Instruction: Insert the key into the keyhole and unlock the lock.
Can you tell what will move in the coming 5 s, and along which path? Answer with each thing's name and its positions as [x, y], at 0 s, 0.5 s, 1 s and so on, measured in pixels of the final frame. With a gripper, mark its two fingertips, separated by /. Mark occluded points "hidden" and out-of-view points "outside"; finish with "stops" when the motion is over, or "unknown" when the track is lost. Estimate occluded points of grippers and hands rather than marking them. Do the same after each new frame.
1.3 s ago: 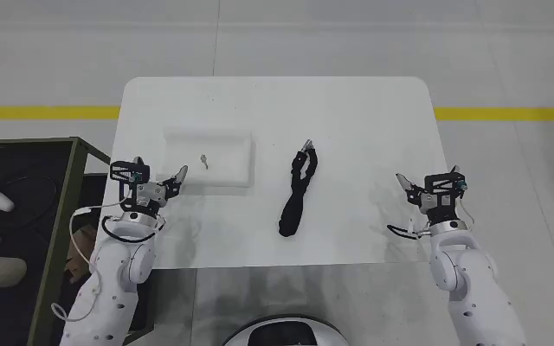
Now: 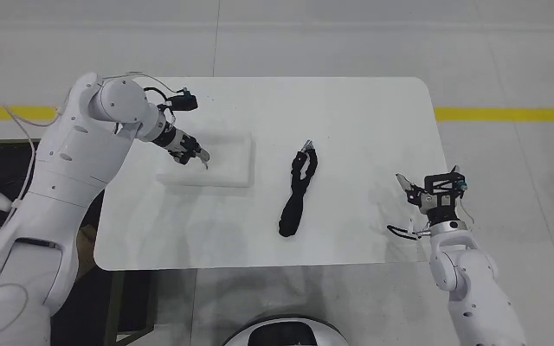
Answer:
small metal key: [204, 161] [204, 159] [204, 157] [204, 152] [201, 139] [199, 126] [197, 116] stops
robot's left gripper: [188, 155]/[211, 158] [192, 161]/[211, 162] [200, 158]/[212, 158] [202, 146]/[202, 146] [196, 149]/[196, 149] [193, 121]/[194, 121] [187, 114]/[187, 114] stops
robot's right gripper: [395, 176]/[452, 168] [395, 176]/[452, 168] [395, 176]/[452, 168] [395, 176]/[452, 168] [395, 176]/[452, 168] [395, 176]/[452, 168] [395, 176]/[452, 168] [370, 175]/[424, 163] [267, 182]/[318, 162] [269, 195]/[314, 176] [254, 173]/[301, 161]

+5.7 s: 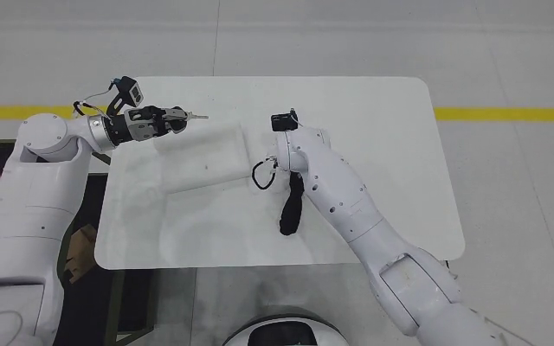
robot's right gripper: [280, 166]/[303, 164] [285, 167]/[288, 167] [294, 177]/[294, 177] [283, 169]/[303, 166] [279, 163]/[300, 161] [272, 154]/[299, 153] [258, 157]/[308, 154] [244, 158]/[294, 167] [243, 153]/[291, 164] [251, 154]/[297, 164] [266, 160]/[287, 165]

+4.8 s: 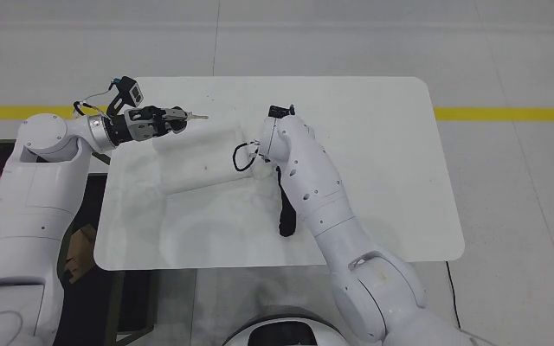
small metal key: [197, 116] [197, 116] [197, 116] [197, 116] [197, 116] [197, 116] [197, 116] [204, 117] [215, 129] [220, 144] [223, 154]
black sleeved chain lock: [287, 188] [285, 185] [284, 182] [283, 179] [281, 171] [280, 163] [304, 162] [300, 168] [283, 178] [269, 190] [273, 190]
robot's left gripper: [187, 114]/[187, 114] [187, 114]/[187, 114] [187, 114]/[187, 114] [187, 114]/[187, 114] [187, 114]/[187, 114] [187, 114]/[187, 114] [187, 114]/[187, 114] [190, 114]/[190, 113] [211, 134]/[211, 134] [208, 139]/[208, 139] [213, 154]/[213, 154]
robot's right gripper: [260, 156]/[291, 163] [275, 161]/[276, 162] [276, 150]/[277, 151] [269, 150]/[270, 150] [275, 129]/[276, 129] [276, 132]/[277, 132] [310, 140]/[309, 141] [303, 147]/[302, 148] [273, 176]/[273, 176] [271, 179]/[270, 179] [271, 174]/[270, 174]

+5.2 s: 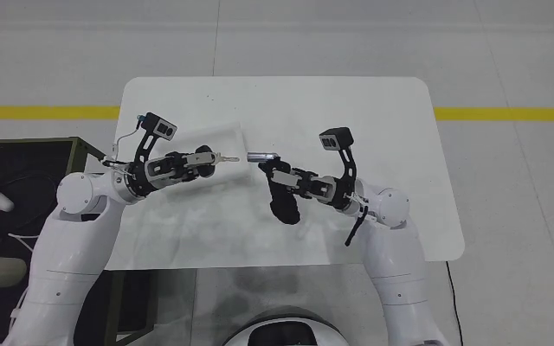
small metal key: [225, 158] [227, 158] [229, 158] [230, 160] [230, 163] [230, 167] [229, 173] [227, 178] [227, 179] [227, 174] [230, 171]
black sleeved chain lock: [280, 188] [274, 188] [269, 188] [267, 190] [267, 191] [267, 193] [266, 198] [263, 202] [259, 201] [260, 198] [267, 194]
robot's left gripper: [215, 156]/[215, 155] [220, 154]/[219, 154] [222, 156]/[221, 156] [221, 155]/[221, 155] [222, 159]/[222, 159] [224, 163]/[224, 163] [226, 171]/[226, 171] [222, 177]/[221, 177] [223, 179]/[223, 179] [221, 169]/[208, 164] [222, 172]/[196, 166]
robot's right gripper: [270, 176]/[269, 176] [267, 178]/[267, 178] [266, 179]/[266, 179] [264, 179]/[263, 179] [265, 179]/[264, 179] [262, 186]/[262, 185] [261, 187]/[261, 187] [259, 194]/[258, 194] [254, 195]/[253, 195] [257, 188]/[257, 187] [262, 187]/[261, 186]

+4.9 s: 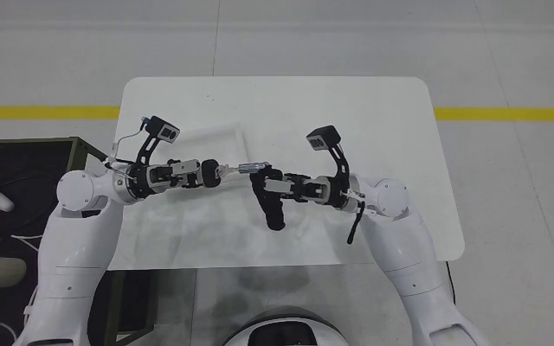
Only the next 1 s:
robot's left gripper: [221, 171]/[195, 164] [227, 174]/[219, 172] [226, 174]/[225, 174]

